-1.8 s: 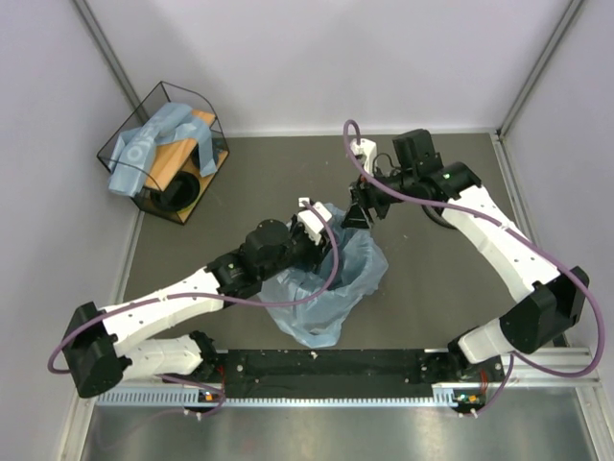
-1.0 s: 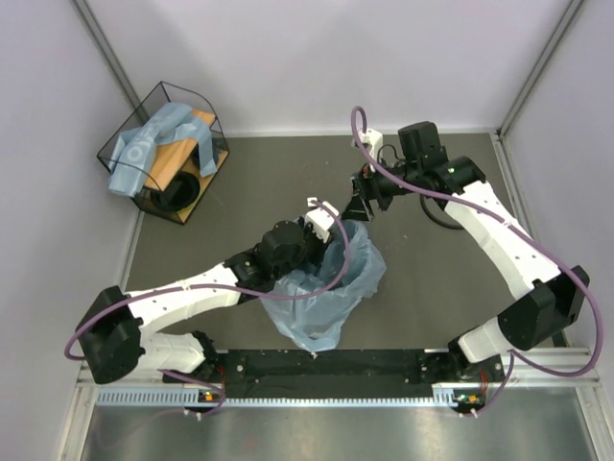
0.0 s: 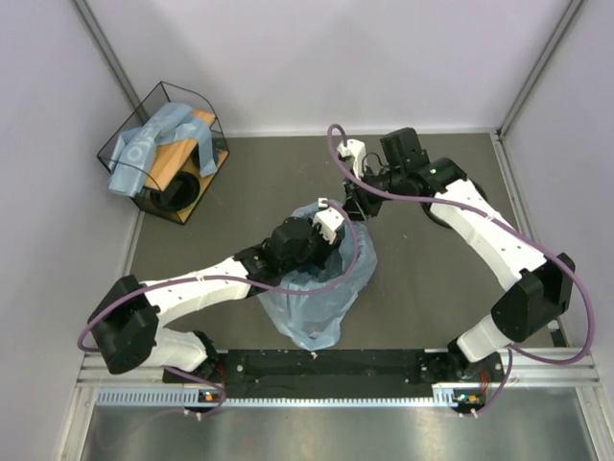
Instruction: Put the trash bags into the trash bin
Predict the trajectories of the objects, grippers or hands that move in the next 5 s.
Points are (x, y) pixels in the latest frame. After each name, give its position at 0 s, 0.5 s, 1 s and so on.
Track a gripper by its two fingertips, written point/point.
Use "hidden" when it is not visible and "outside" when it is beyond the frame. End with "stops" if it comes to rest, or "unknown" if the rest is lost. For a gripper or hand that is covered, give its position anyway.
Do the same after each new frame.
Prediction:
blue plastic trash bag: (317, 273) (322, 266) (329, 254) (330, 247) (320, 258) (313, 272) (314, 273) (315, 266) (318, 260) (322, 254) (322, 254)
dark round trash bin: (320, 263) (325, 257) (330, 249) (331, 245) (324, 252) (319, 261) (319, 261) (320, 257) (321, 253) (324, 249) (324, 249)
robot's left gripper: (339, 243)/(339, 243) (330, 225)/(341, 237) (285, 184)/(304, 201) (267, 198)/(285, 213) (298, 213)/(301, 222) (322, 247)/(322, 247) (324, 252)/(324, 252) (307, 266)/(307, 266) (303, 278)/(303, 278) (301, 284)/(301, 284) (301, 284)/(301, 284)
robot's right gripper: (340, 217)/(342, 213) (342, 211)/(342, 211) (351, 199)/(351, 199) (351, 209)/(351, 209) (333, 200)/(333, 200) (328, 212)/(328, 212) (333, 210)/(333, 210) (338, 210)/(339, 209) (334, 213)/(343, 202) (335, 211)/(345, 199) (336, 213)/(340, 207)

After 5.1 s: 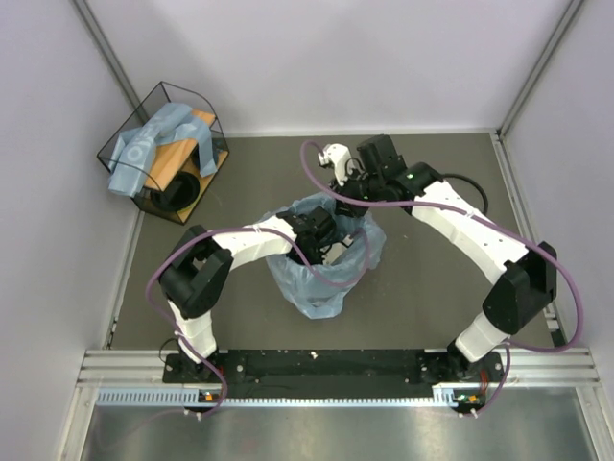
black bin rim ring: (454, 202) (454, 202) (454, 202) (454, 202) (454, 202) (454, 202) (454, 202) (455, 201) (465, 187) (467, 174) (374, 165)
robot's left gripper: (301, 282)/(301, 282) (303, 272)/(303, 272) (313, 248)/(313, 248) (316, 228)/(316, 228) (301, 197)/(301, 198) (266, 194)/(272, 198) (247, 178)/(259, 186) (250, 203)/(262, 210) (251, 209)/(262, 215) (251, 213)/(262, 220) (239, 205)/(252, 213)
robot's right gripper: (337, 211)/(337, 211) (336, 208)/(336, 208) (335, 208)/(335, 208) (334, 207)/(334, 207) (346, 204)/(346, 204) (345, 213)/(365, 197) (424, 189)/(451, 170) (426, 226)/(437, 213) (431, 219)/(431, 219) (452, 187)/(452, 187) (372, 222)/(372, 222)

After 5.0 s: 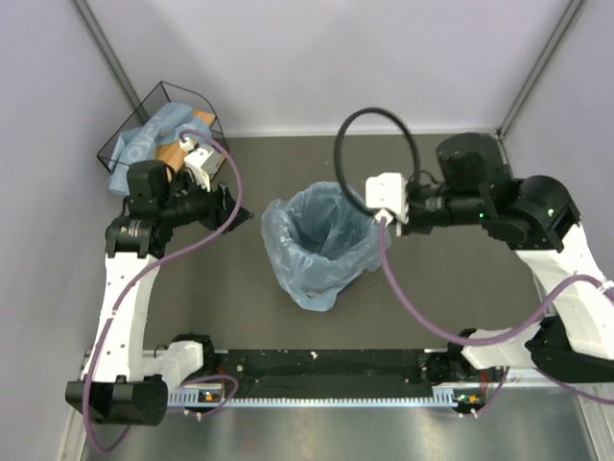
black bin rim ring: (377, 162) (323, 200) (319, 204) (316, 205) (315, 204) (316, 203) (318, 202) (319, 209) (320, 220) (326, 223) (329, 224)
robot's left gripper: (239, 205)/(252, 213) (240, 213)/(253, 220) (245, 180)/(257, 190) (278, 162)/(291, 177) (281, 170)/(288, 179) (276, 166)/(290, 182) (292, 175)/(292, 175) (290, 182)/(290, 182) (296, 194)/(296, 194) (301, 195)/(301, 195) (304, 197)/(304, 197)
robot's right gripper: (377, 215)/(377, 215) (342, 248)/(342, 248) (342, 252)/(342, 252) (339, 249)/(339, 249) (338, 247)/(338, 247) (338, 247)/(338, 247) (334, 248)/(334, 248) (355, 267)/(345, 225) (399, 225)/(423, 196) (376, 206)/(397, 195) (367, 208)/(383, 199)

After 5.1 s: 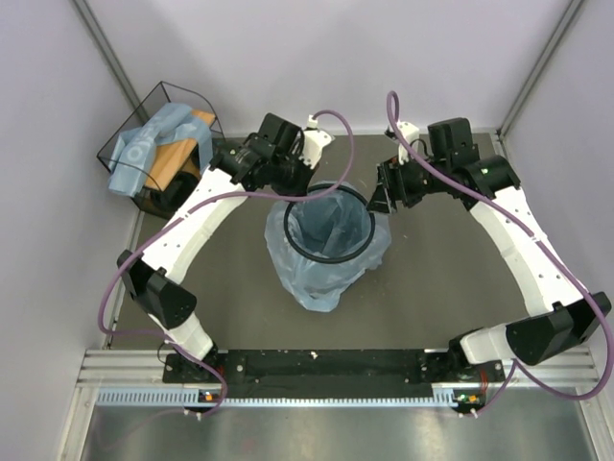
robot's left gripper: (304, 196)/(304, 196) (304, 191)/(304, 191) (306, 203)/(306, 203) (304, 186)/(304, 186) (303, 195)/(303, 195) (287, 173)/(302, 185) (300, 207)/(305, 213) (304, 219)/(309, 221) (302, 218)/(308, 222) (310, 217)/(312, 225) (334, 247)/(335, 252)
robot's right gripper: (367, 208)/(383, 198) (366, 207)/(382, 198) (366, 208)/(378, 201) (364, 209)/(377, 201) (364, 208)/(377, 200) (361, 206)/(379, 195) (341, 214)/(349, 205) (340, 227)/(346, 223) (340, 229)/(345, 223) (334, 213)/(338, 207) (315, 189)/(322, 191)

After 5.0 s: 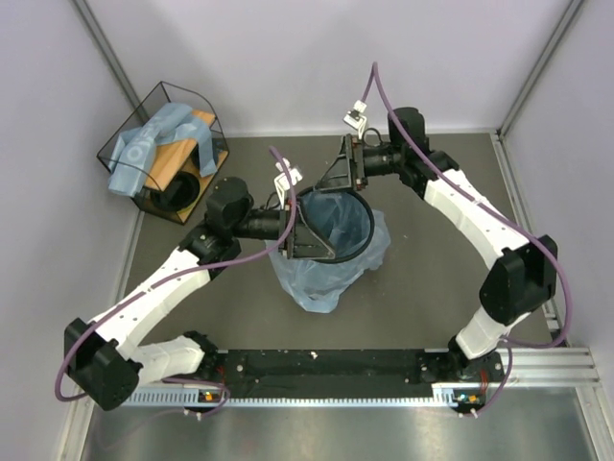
dark round trash bin: (327, 240) (327, 240) (336, 231) (335, 239) (339, 242) (340, 241) (341, 241) (343, 240) (343, 238) (339, 240) (338, 240)
black bin rim ring: (329, 224) (329, 224) (337, 207) (336, 221) stops
robot's left gripper: (334, 248)/(335, 253) (334, 247)/(336, 252) (333, 246)/(335, 250) (335, 238)/(336, 243) (334, 234)/(336, 238) (331, 246)/(334, 247) (351, 240)/(353, 246) (388, 256)/(393, 261) (380, 252)/(386, 255) (359, 232)/(363, 238) (329, 188)/(333, 188)
robot's right gripper: (314, 188)/(321, 191) (306, 177)/(311, 185) (305, 188)/(312, 196) (298, 200)/(305, 206) (323, 198)/(328, 204) (330, 212)/(335, 218) (329, 214)/(334, 219) (327, 213)/(333, 219) (327, 212)/(333, 217) (324, 215)/(329, 220) (344, 222)/(346, 225)

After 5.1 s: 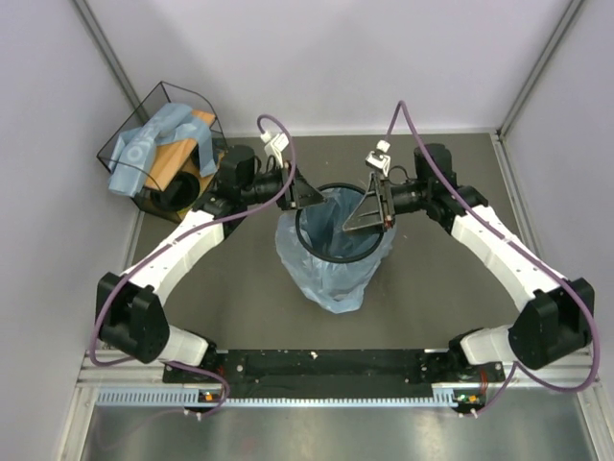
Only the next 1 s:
robot's left gripper: (325, 200)/(328, 200) (323, 194)/(330, 194) (241, 148)/(264, 155)
robot's right gripper: (343, 227)/(346, 232) (342, 219)/(344, 222) (396, 159)/(411, 155)

